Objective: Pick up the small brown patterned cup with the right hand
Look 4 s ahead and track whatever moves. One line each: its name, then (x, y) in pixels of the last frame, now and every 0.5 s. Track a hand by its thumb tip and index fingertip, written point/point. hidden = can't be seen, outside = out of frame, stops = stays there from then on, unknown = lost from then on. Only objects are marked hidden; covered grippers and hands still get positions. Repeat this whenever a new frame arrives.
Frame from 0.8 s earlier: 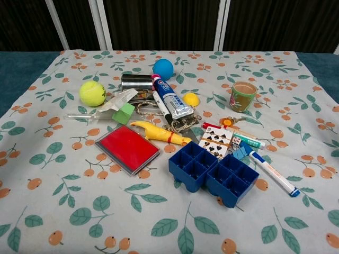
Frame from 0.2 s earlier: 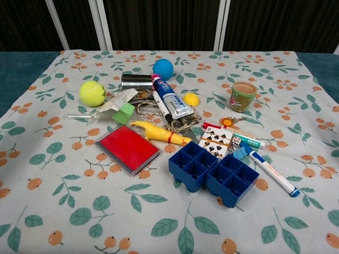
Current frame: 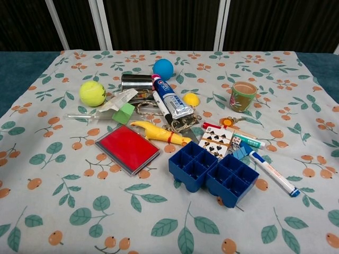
small brown patterned cup: (243, 97) (243, 97) (243, 97) (243, 97) (243, 97) (243, 97) (240, 94) (241, 75) (259, 41)
right robot hand: outside outside outside (284, 108)/(266, 62) (251, 106)/(240, 69) (243, 106)/(237, 81) (239, 103)/(235, 80) (240, 83)/(239, 58) (263, 50)/(262, 23)

